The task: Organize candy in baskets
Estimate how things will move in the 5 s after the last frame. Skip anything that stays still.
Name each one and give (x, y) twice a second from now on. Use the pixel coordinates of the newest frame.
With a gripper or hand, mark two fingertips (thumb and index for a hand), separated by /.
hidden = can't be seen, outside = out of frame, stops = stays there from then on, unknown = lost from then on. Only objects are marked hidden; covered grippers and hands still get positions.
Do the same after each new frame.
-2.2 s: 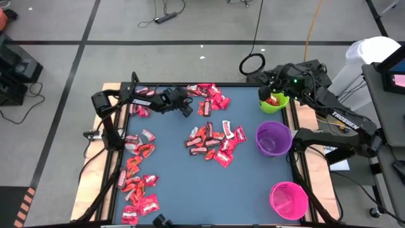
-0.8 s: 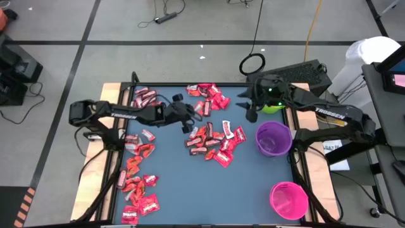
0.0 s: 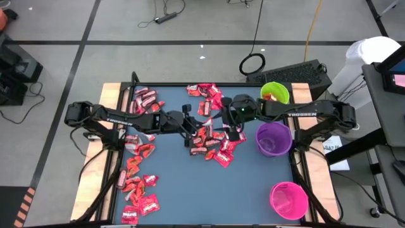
orange wrapped candy: (208, 123) (210, 123) (209, 125) (214, 124) (237, 115) (260, 105) (274, 100) stops
hand on the left: outside outside outside outside outside outside outside outside outside (166, 225)/(162, 218) (168, 220)/(165, 210)
robot's left gripper: (205, 124)/(205, 125) (206, 126)/(206, 127) (206, 126)/(206, 127) (204, 121)/(205, 127) (194, 118)/(195, 123) (193, 118)/(194, 123) (193, 118)/(195, 123) (192, 113)/(193, 118) (182, 93)/(186, 100) (189, 88)/(192, 95) (189, 89)/(192, 96)
robot's right gripper: (214, 129)/(212, 119) (210, 131)/(208, 121) (208, 126)/(208, 125) (211, 123)/(210, 122) (242, 93)/(242, 91) (271, 89)/(272, 88) (271, 92)/(275, 89) (269, 86)/(275, 82) (262, 86)/(268, 81) stops

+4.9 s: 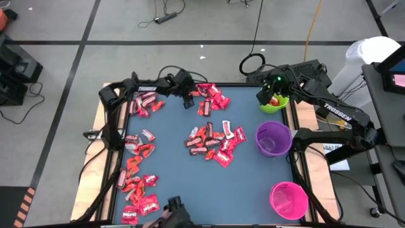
orange wrapped candy: (194, 93) (193, 92) (194, 93) (198, 96) (202, 105) (203, 114) (205, 116) (207, 118) (216, 113) (238, 98) (260, 88)
hand on the left: (170, 221)/(166, 212) (168, 220)/(165, 211) (170, 223)/(167, 216) (171, 225)/(168, 220) outside outside outside outside outside outside outside
robot's left gripper: (190, 90)/(193, 97) (189, 90)/(191, 95) (191, 92)/(191, 94) (194, 93)/(195, 95) (199, 102)/(199, 105) (204, 115)/(204, 118) (205, 116)/(205, 119) (206, 116)/(206, 119) (204, 113)/(205, 120) (198, 110)/(199, 118) (198, 110)/(199, 118)
robot's right gripper: (262, 86)/(268, 80) (262, 86)/(268, 80) (262, 86)/(268, 81) (250, 91)/(255, 85) (232, 106)/(234, 98) (218, 116)/(219, 106) (209, 122)/(208, 111) (208, 118)/(208, 117) (210, 114)/(210, 114) (236, 95)/(236, 94) (264, 87)/(265, 87)

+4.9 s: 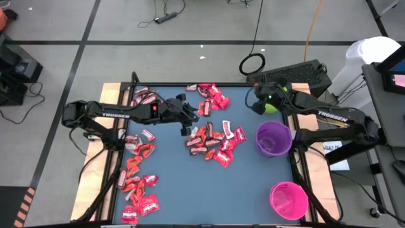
orange wrapped candy: (256, 85) (273, 101) (274, 102) (272, 102) (272, 102) (272, 102) (272, 102) (272, 102) (272, 102) hidden hidden
orange and white wrapped candy: (192, 87) (192, 87) (192, 87) (192, 87) (192, 87) (192, 88) (192, 89) (193, 88) (193, 86) (196, 96) (199, 109)
robot's left gripper: (198, 110)/(199, 118) (198, 110)/(199, 118) (198, 110)/(199, 118) (192, 97)/(194, 104) (187, 85)/(190, 91) (187, 83)/(190, 89) (189, 89)/(191, 94) (190, 90)/(190, 90) (189, 85)/(190, 85) (193, 94)/(193, 95) (197, 111)/(197, 112)
robot's right gripper: (260, 88)/(260, 88) (270, 91)/(270, 90) (270, 92)/(274, 89) (267, 83)/(274, 79) (265, 81)/(272, 76) (265, 81)/(272, 76) (265, 81)/(272, 76) (265, 81)/(272, 76) (259, 85)/(264, 80) (241, 94)/(244, 86) (221, 107)/(222, 99)

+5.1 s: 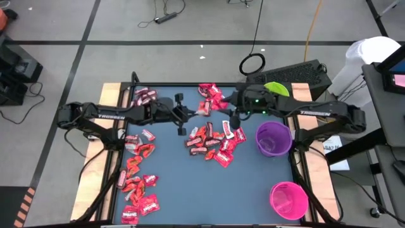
orange and white wrapped candy: (200, 112) (202, 113) (203, 114) (203, 114) (217, 106) (231, 98) hidden (275, 101) stops
robot's left gripper: (198, 113)/(198, 114) (199, 116)/(199, 117) (200, 115)/(200, 115) (200, 115)/(200, 116) (199, 113)/(199, 120) (196, 113)/(196, 120) (196, 113)/(196, 120) (196, 113)/(196, 120) (195, 106)/(198, 112) (198, 103)/(201, 108) (199, 106)/(203, 110)
robot's right gripper: (217, 109)/(219, 102) (208, 119)/(209, 109) (205, 118)/(205, 111) (205, 115)/(205, 114) (210, 110)/(210, 109) (250, 86)/(250, 85) (270, 87)/(270, 87) (273, 90)/(275, 88) (265, 87)/(272, 81) (259, 85)/(267, 80) (260, 86)/(267, 80)

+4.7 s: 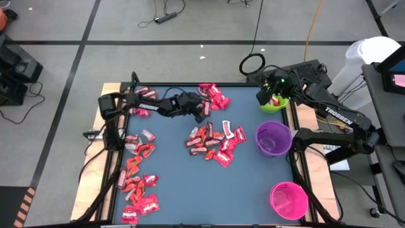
orange wrapped candy: (201, 108) hidden hidden hidden (206, 121) (207, 124) (208, 124) (207, 124) (207, 123) (220, 110) hidden
robot's left gripper: (199, 104)/(202, 108) (198, 107)/(201, 111) (200, 109)/(200, 111) (205, 114)/(205, 115) (205, 124)/(205, 126) (205, 126)/(206, 128) (206, 125)/(206, 128) (206, 125)/(206, 127) (205, 124)/(206, 129) (201, 125)/(202, 131) (201, 127)/(202, 133)
robot's right gripper: (260, 86)/(267, 80) (260, 86)/(267, 80) (254, 90)/(260, 84) (237, 103)/(241, 95) (222, 119)/(224, 110) (210, 128)/(211, 117) (207, 127)/(208, 118) (208, 123)/(208, 122) (208, 122)/(208, 122) (223, 108)/(223, 108) (254, 91)/(254, 91)

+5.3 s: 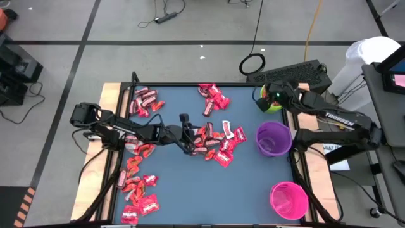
orange and white wrapped candy: hidden hidden hidden hidden (194, 132) (194, 133) (196, 132) (200, 128) (203, 126) (206, 127) (206, 128)
robot's left gripper: (202, 128)/(202, 134) (202, 130)/(203, 136) (203, 129)/(204, 135) (203, 129)/(204, 136) (196, 126)/(197, 131) (193, 133)/(195, 137) (195, 134)/(195, 136) (196, 126)/(196, 126) (203, 130)/(203, 130) stops
robot's right gripper: (268, 87)/(268, 87) (275, 89)/(275, 89) (269, 92)/(273, 89) (245, 98)/(249, 92) (233, 112)/(236, 105) (232, 111)/(234, 104) (230, 110)/(232, 103) (219, 119)/(221, 112) (208, 130)/(208, 121) (205, 131)/(206, 122) (205, 131)/(205, 127)

